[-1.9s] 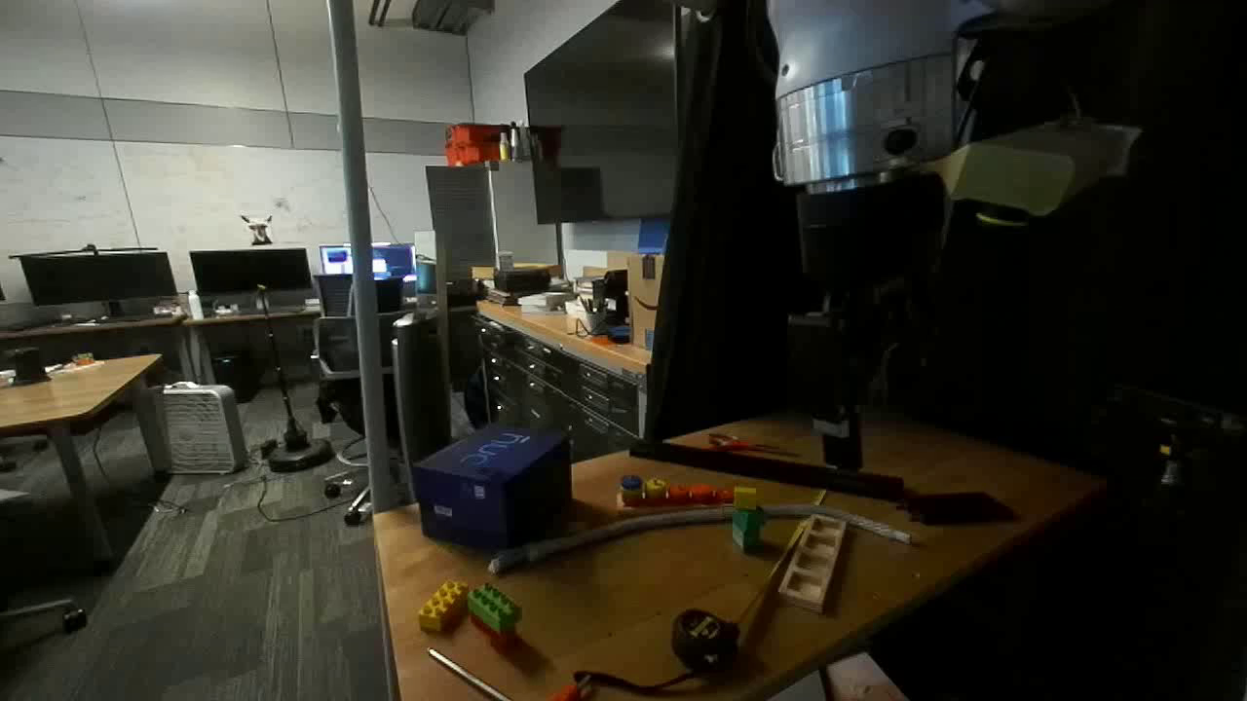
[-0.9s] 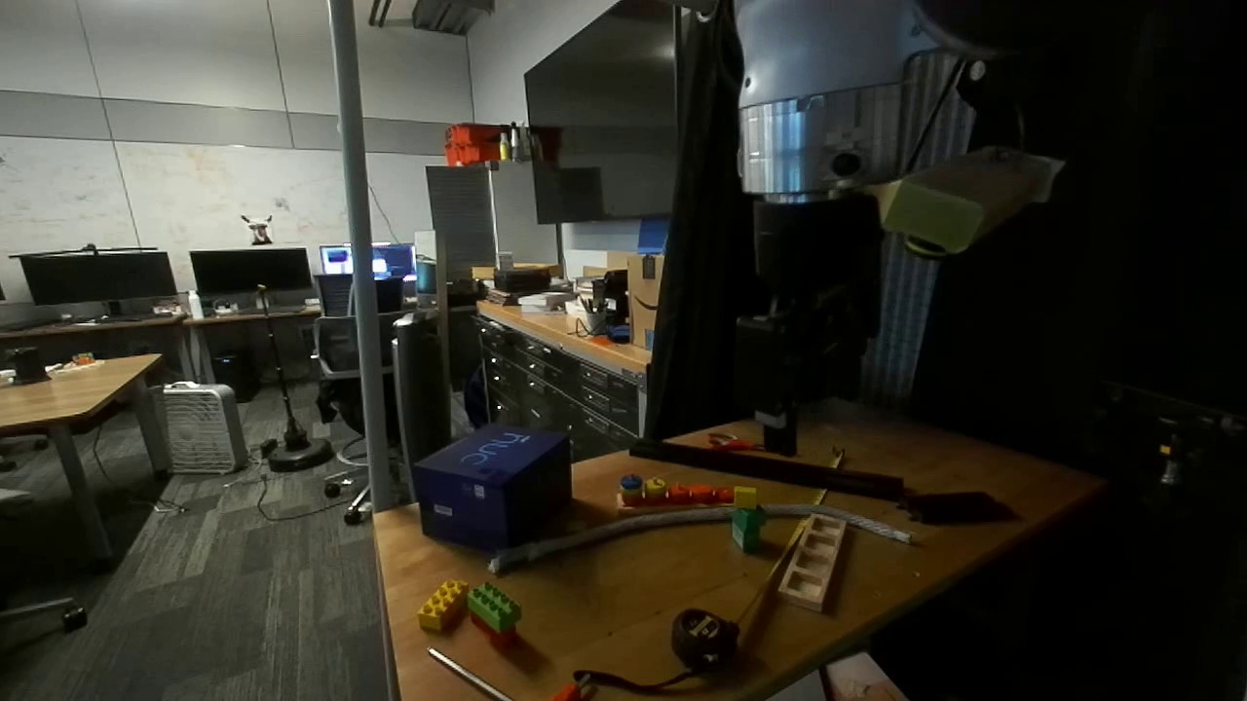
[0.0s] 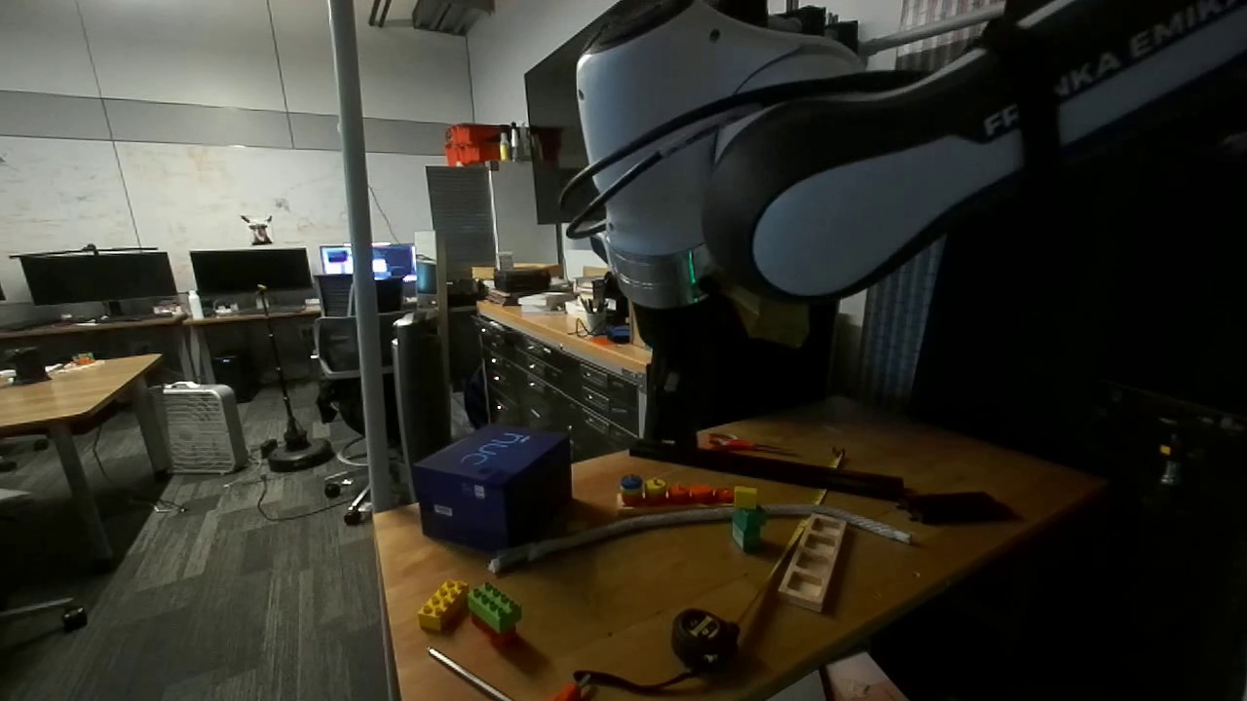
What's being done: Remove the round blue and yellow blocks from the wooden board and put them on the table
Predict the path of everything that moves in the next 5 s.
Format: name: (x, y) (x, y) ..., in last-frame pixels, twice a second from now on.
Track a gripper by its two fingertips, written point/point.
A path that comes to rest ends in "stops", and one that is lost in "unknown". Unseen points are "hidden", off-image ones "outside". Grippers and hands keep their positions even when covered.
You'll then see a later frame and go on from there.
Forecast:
gripper: (695, 373)/(685, 437) (640, 359)/(629, 417) (639, 378)/(630, 423) (633, 407)/(624, 442) (631, 429)/(622, 460) (640, 439)/(632, 467) (638, 452)/(631, 476) (630, 459)/(621, 480) (636, 465)/(627, 485) (637, 470)/(628, 490) (634, 480)/(630, 491)

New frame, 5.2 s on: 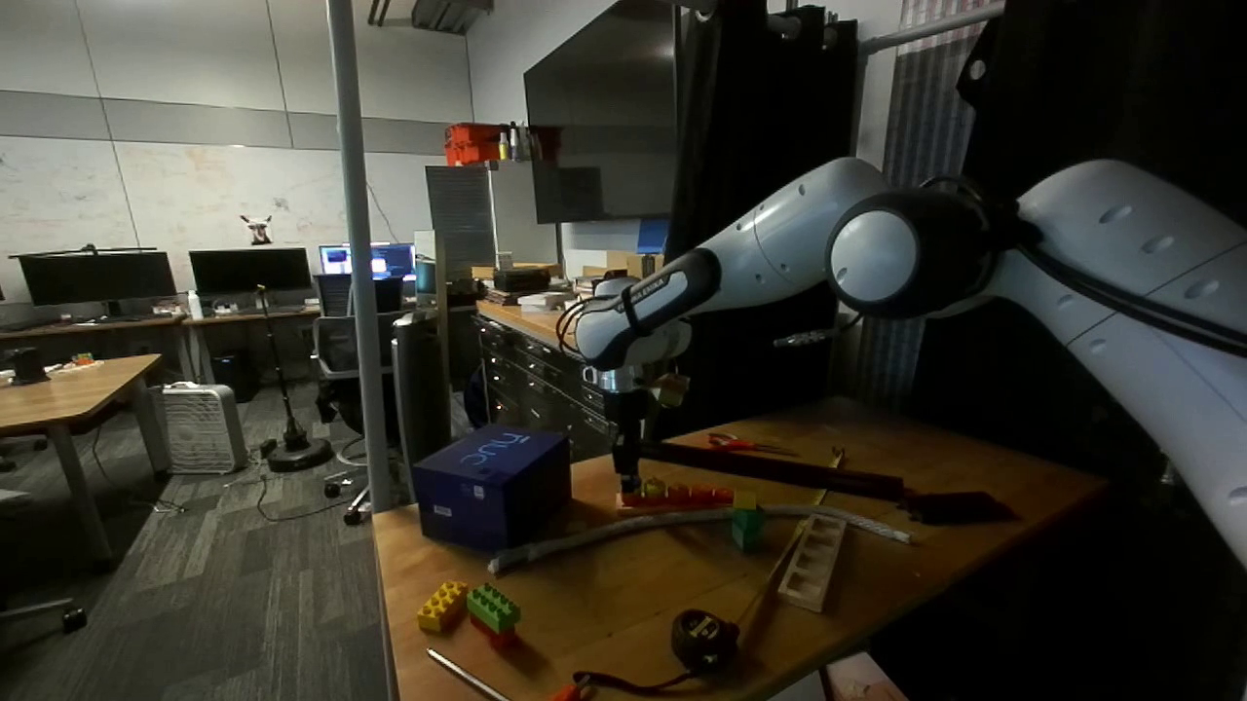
round blue block: (629, 483) (625, 481) (613, 471) (607, 460) (612, 465) (627, 499) (643, 533) (653, 553) stops
round yellow block: (629, 493) (625, 491) (613, 481) (607, 469) (612, 475) (627, 509) (643, 543) (653, 563) stops
gripper: (633, 481)/(630, 491) (631, 481)/(626, 490) (616, 472)/(611, 482) (610, 455)/(603, 465) (619, 461)/(610, 471) (635, 493)/(625, 503) (649, 535)/(639, 547) (658, 553)/(647, 566) (665, 547)/(644, 571) (657, 498)/(627, 529) (669, 401)/(624, 437)

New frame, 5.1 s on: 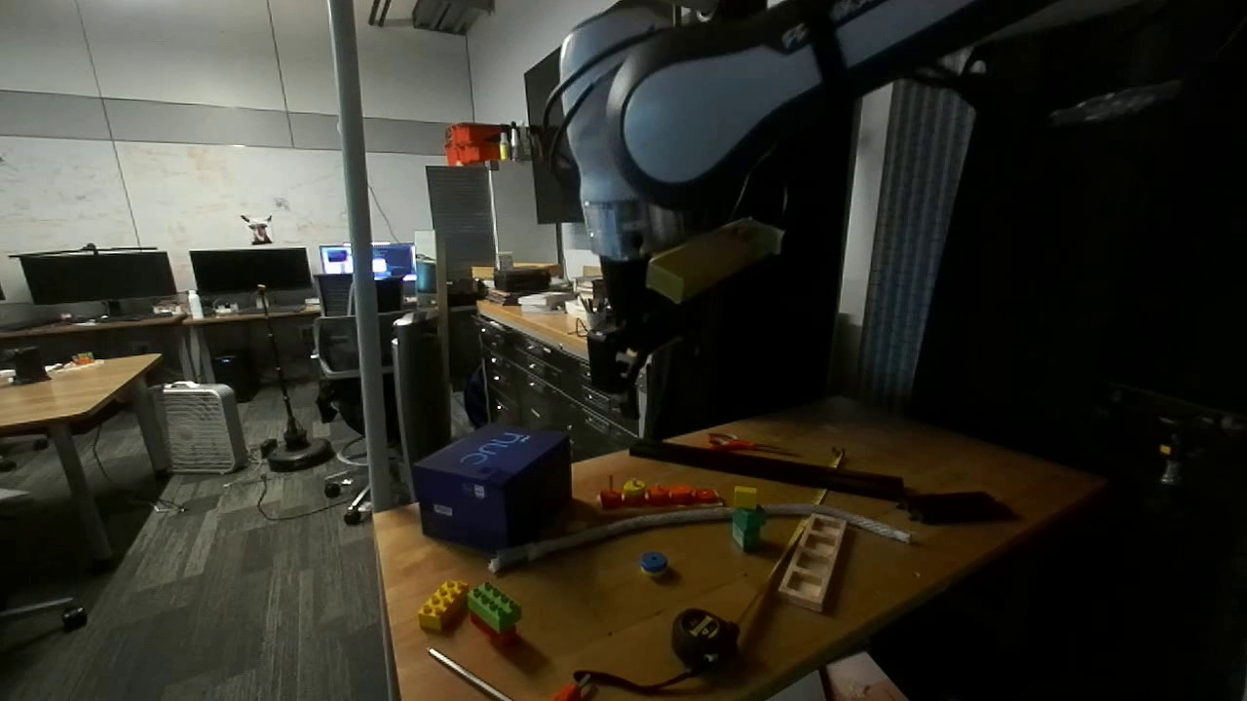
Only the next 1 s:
gripper: (685, 375)/(633, 412) (812, 279)/(739, 312) (927, 266)/(865, 285)

